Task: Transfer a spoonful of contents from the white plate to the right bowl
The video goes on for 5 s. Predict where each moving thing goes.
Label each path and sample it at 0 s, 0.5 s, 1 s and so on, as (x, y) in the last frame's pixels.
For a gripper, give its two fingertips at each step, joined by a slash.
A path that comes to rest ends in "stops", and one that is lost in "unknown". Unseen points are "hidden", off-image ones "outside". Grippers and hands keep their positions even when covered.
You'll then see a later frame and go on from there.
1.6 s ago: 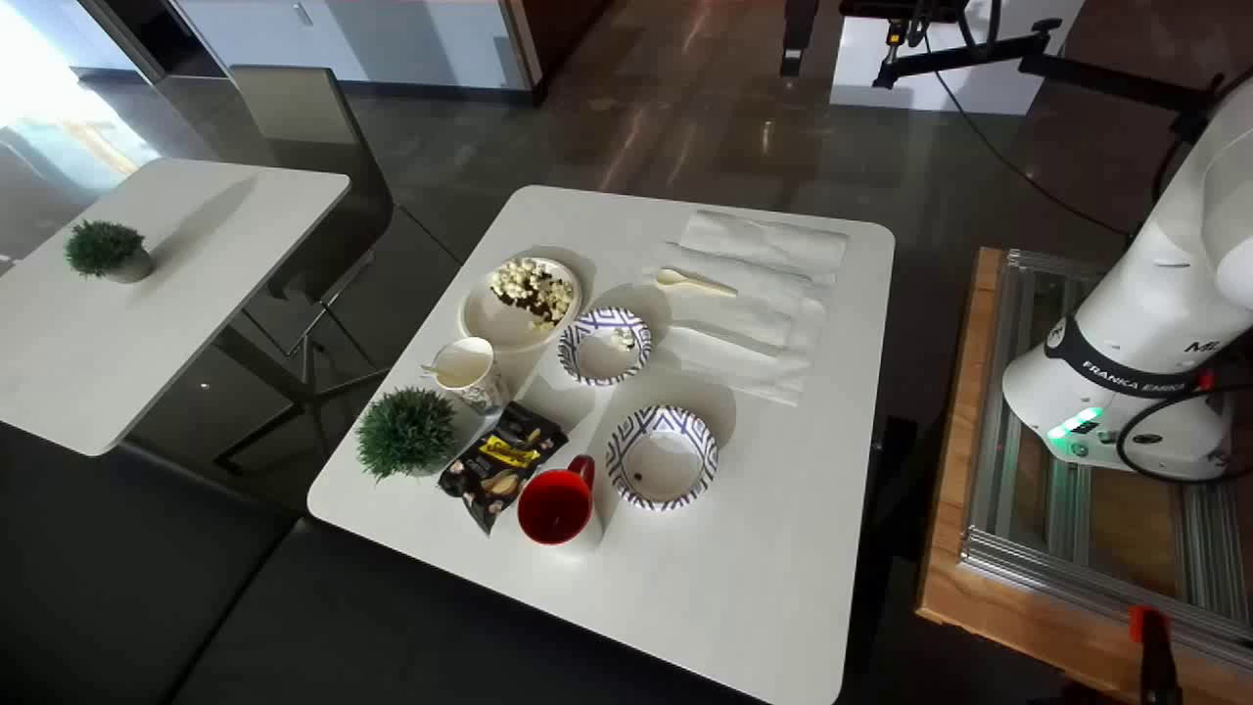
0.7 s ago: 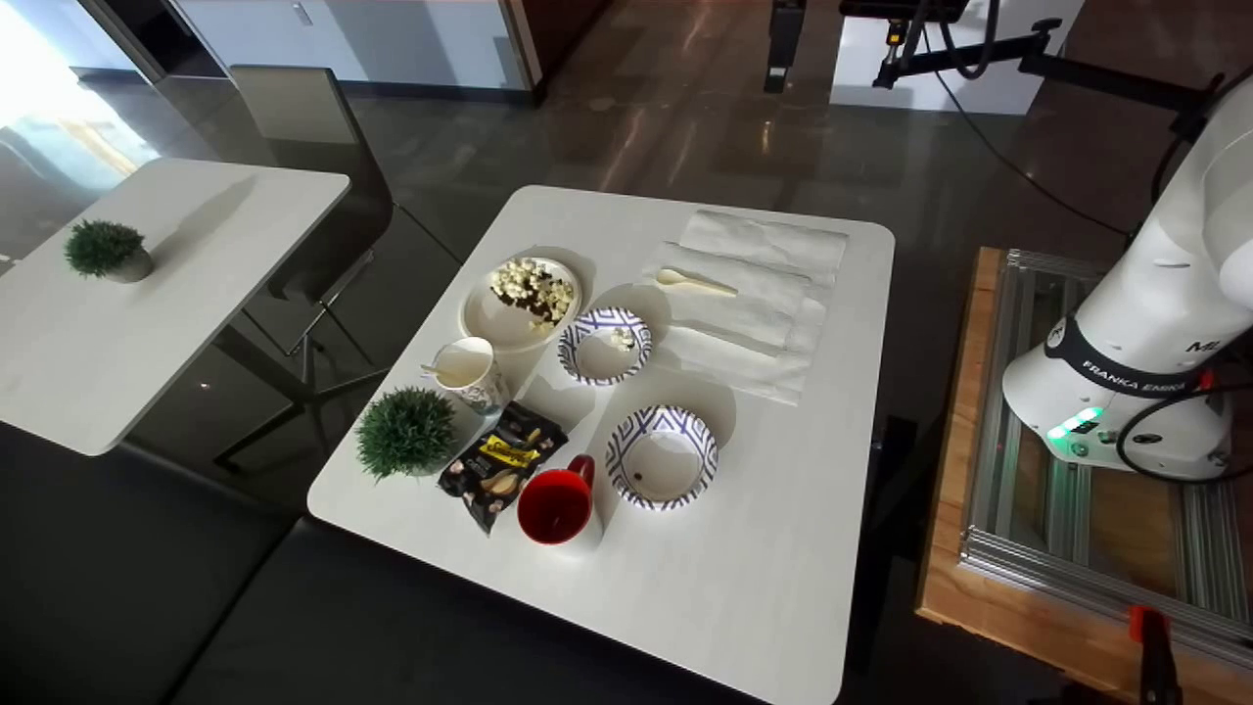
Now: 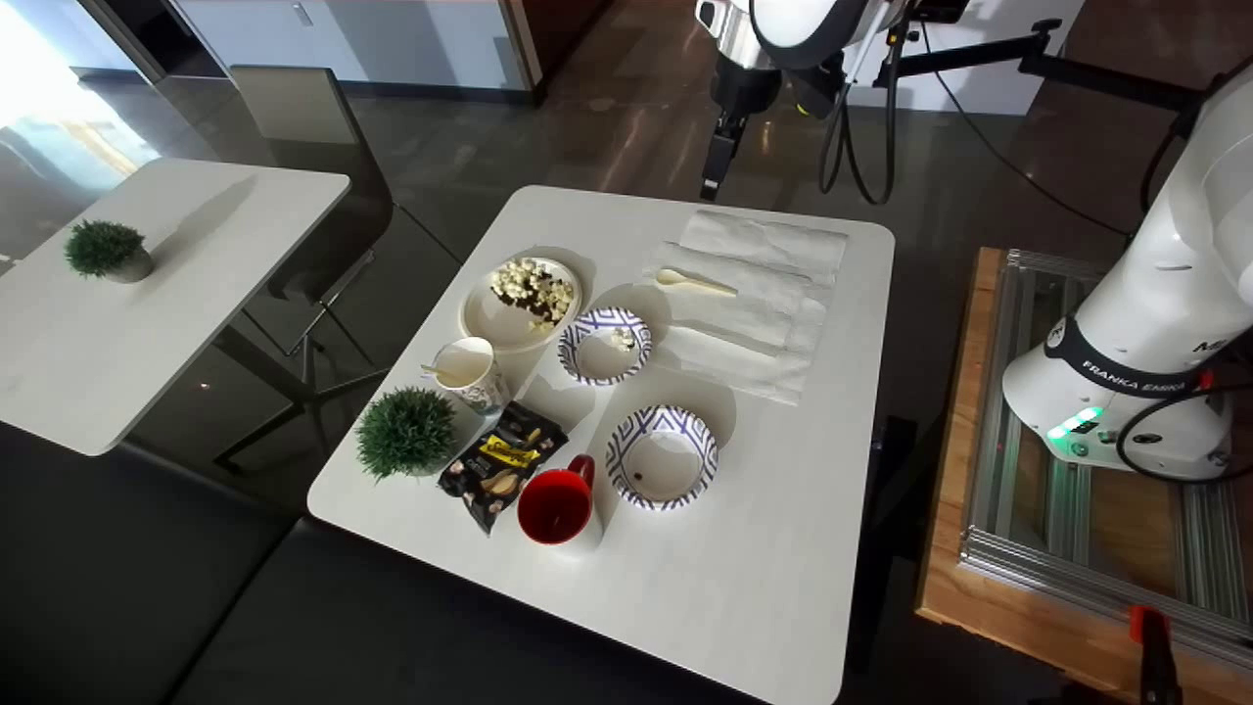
gripper: (720, 163)/(707, 197) (704, 207)/(690, 246) (700, 216)/(687, 255) (692, 224)/(679, 263) (688, 249)/(674, 287) (698, 257)/(682, 290) (699, 266)/(686, 293) (697, 269)/(688, 289) (693, 269)/(685, 288) stops

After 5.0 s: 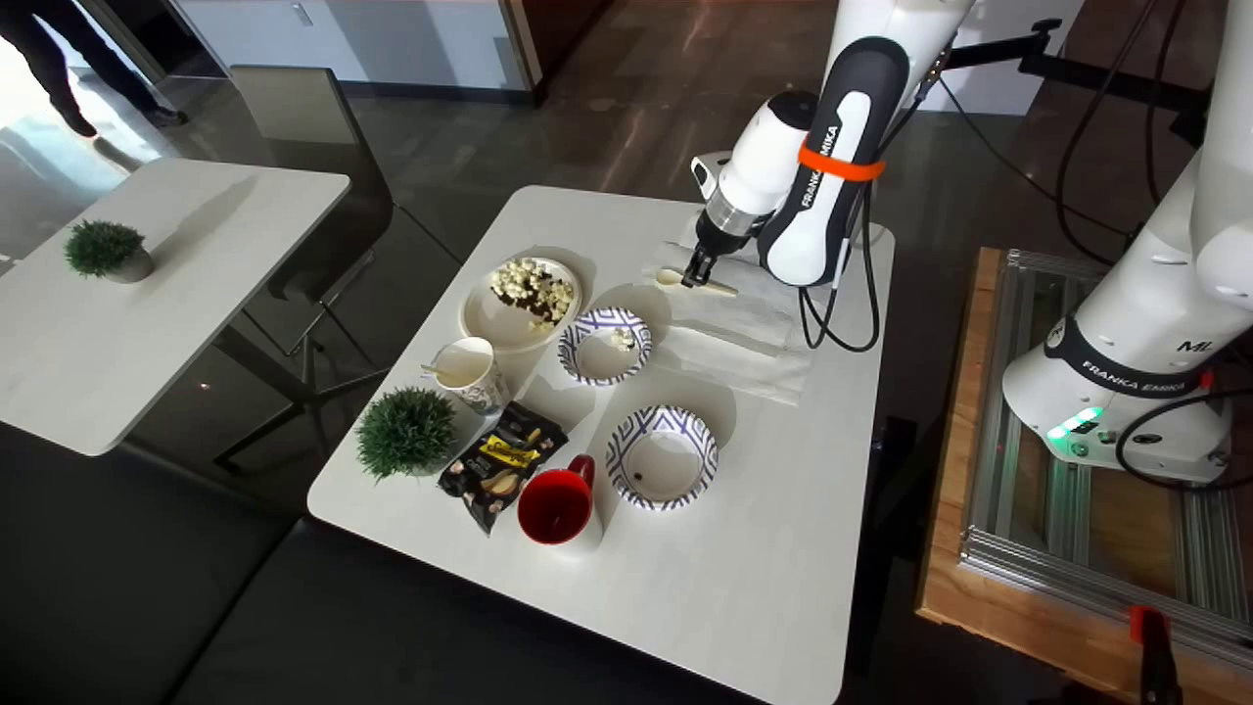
cream plastic spoon: (693, 282) (693, 282) (699, 276) (715, 262) (730, 248) (725, 232) (709, 213) (693, 193) (671, 163) (654, 163) (635, 169)
gripper: (688, 276)/(685, 286) (690, 274)/(684, 289) (690, 276)/(685, 291) (690, 280)/(688, 286) (721, 239)/(720, 245) (729, 238)/(728, 244) (717, 234)/(717, 241) (686, 190)/(688, 197) (666, 153)/(669, 158) (643, 165)/(647, 171) (630, 161)/(633, 167)

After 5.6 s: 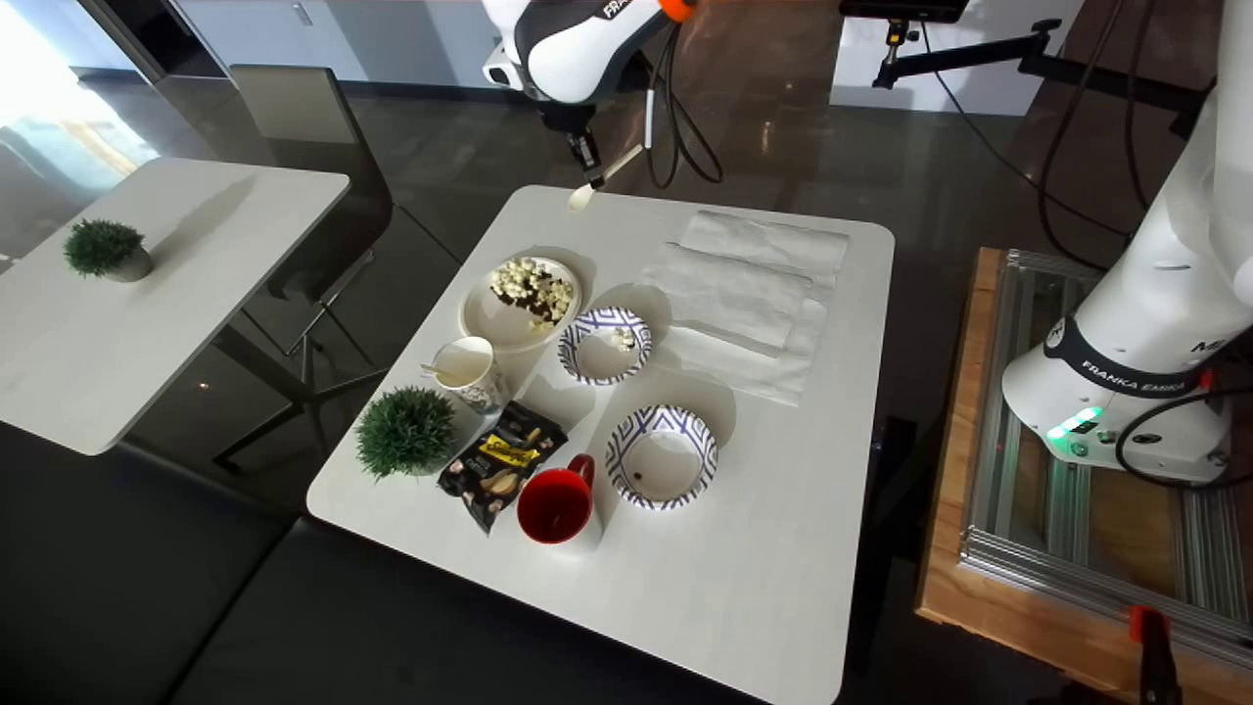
cream plastic spoon: (603, 178) (586, 194) (574, 209) (565, 220) (559, 227) (554, 234) (554, 239) (552, 243) (550, 251) stops
gripper: (596, 178)/(598, 183) (582, 192)/(584, 197) (569, 207)/(571, 212) (560, 216)/(563, 221) (550, 223)/(553, 228) (547, 227)/(551, 232) (547, 230)/(550, 234) (544, 232)/(548, 237) (544, 237)/(548, 241) (541, 241)/(545, 245) (535, 245)/(539, 250)

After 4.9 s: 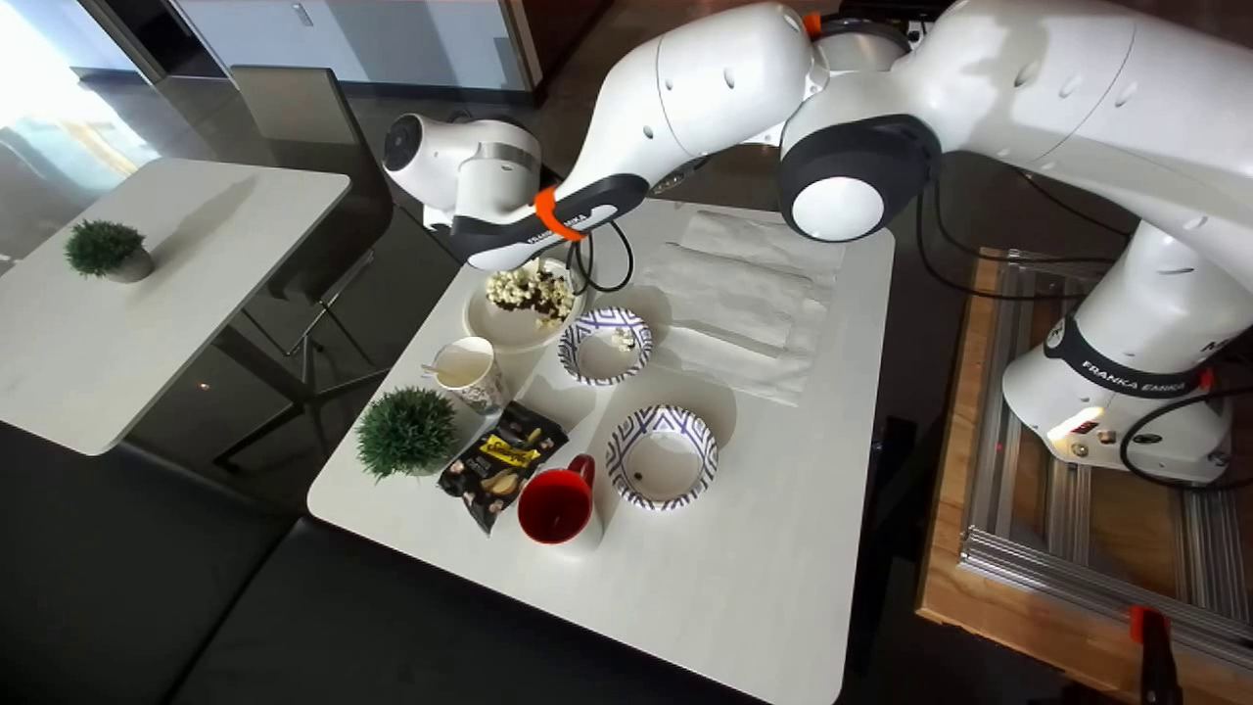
cream plastic spoon: (546, 260) (542, 259) (535, 259) (535, 259) (534, 261) (532, 265) (528, 269) (524, 271) stops
gripper: (535, 245)/(540, 249) (535, 252)/(539, 256) (526, 254)/(530, 257) (526, 254)/(530, 258) (525, 255)/(529, 259) (521, 261)/(525, 265) (515, 264)/(520, 268) (513, 268)/(517, 272) (512, 269)/(517, 272) (507, 265)/(512, 267) (520, 261)/(526, 262)

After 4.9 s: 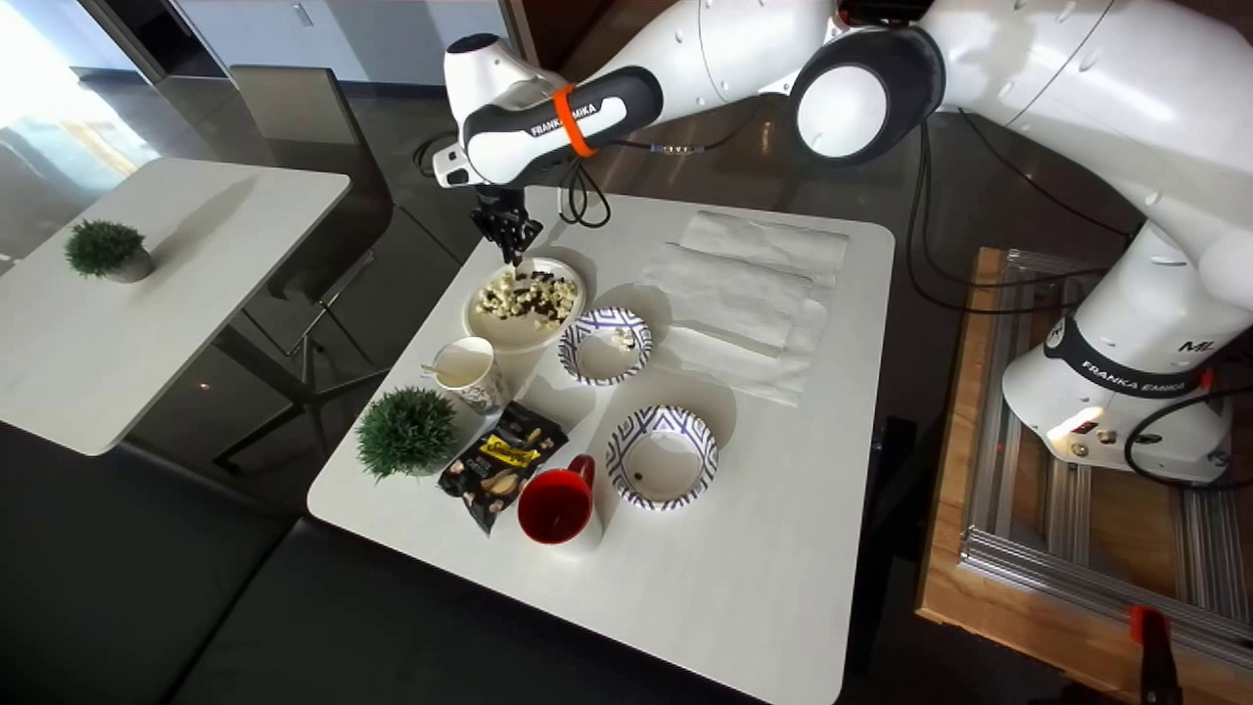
cream plastic spoon: (513, 262) (522, 273) (548, 290) (574, 298) (580, 305) (576, 312) (574, 316) (573, 319) stops
small clump of popcorn: (509, 280) (524, 291) (557, 307) (584, 317) (588, 327) (581, 334) (578, 336) (580, 337) (584, 341) stops
gripper: (513, 260)/(518, 262) (525, 270)/(532, 270) (549, 295)/(556, 294) (574, 297)/(581, 294) (576, 307)/(583, 304) (564, 312)/(571, 309) (566, 313)/(572, 311) (562, 312)/(568, 310) (563, 323)/(569, 319) (568, 330)/(573, 326) (571, 319)/(576, 315)

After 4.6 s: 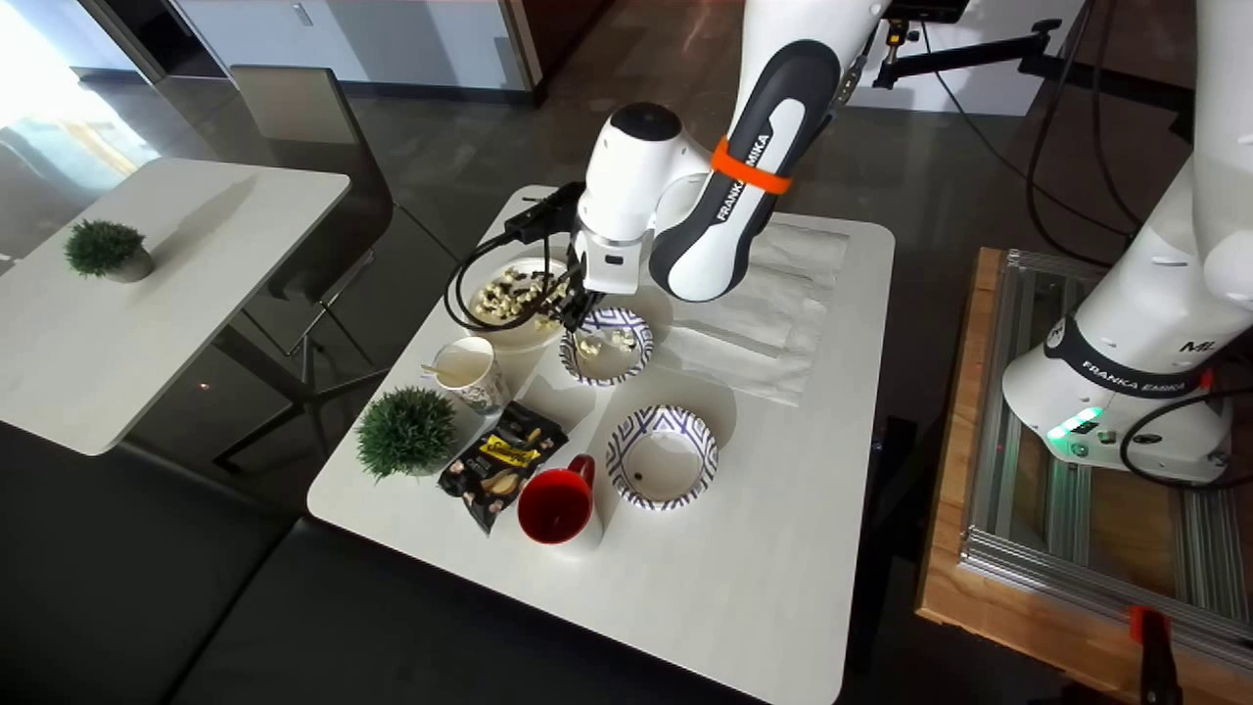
cream plastic spoon: (570, 327) (568, 325) (567, 322) (572, 320) (612, 292) (676, 244) (690, 217) (685, 215) (689, 233) (693, 248) (700, 259)
gripper: (569, 329)/(574, 325) (572, 318)/(577, 314) (567, 314)/(572, 310) (573, 328)/(578, 325) (604, 297)/(611, 296) (671, 234)/(679, 233) (695, 214)/(703, 213) (677, 214)/(685, 213) (688, 239)/(695, 236) (685, 253)/(692, 250) (680, 262)/(693, 257)

